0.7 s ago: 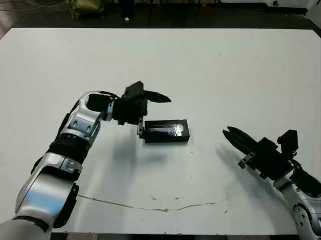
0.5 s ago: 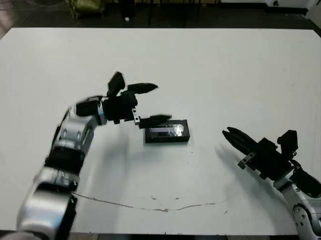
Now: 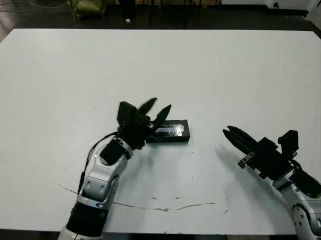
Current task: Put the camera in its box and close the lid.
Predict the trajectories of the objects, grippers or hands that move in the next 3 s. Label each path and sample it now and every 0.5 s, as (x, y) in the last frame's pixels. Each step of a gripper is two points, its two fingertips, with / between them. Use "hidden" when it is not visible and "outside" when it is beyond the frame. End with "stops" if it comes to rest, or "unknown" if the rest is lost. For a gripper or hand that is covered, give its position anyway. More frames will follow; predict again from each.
left gripper: (157, 98)/(171, 105) (170, 113)/(175, 113) (169, 112)/(174, 113) (169, 113)/(174, 114) (150, 105)/(154, 107) (112, 99)/(117, 100) (71, 92)/(77, 93)
right gripper: (223, 130)/(228, 127) (223, 128)/(228, 125) (223, 130)/(228, 126) (222, 130)/(227, 127) (235, 114)/(241, 110) (242, 106)/(249, 103) (246, 101)/(254, 98)

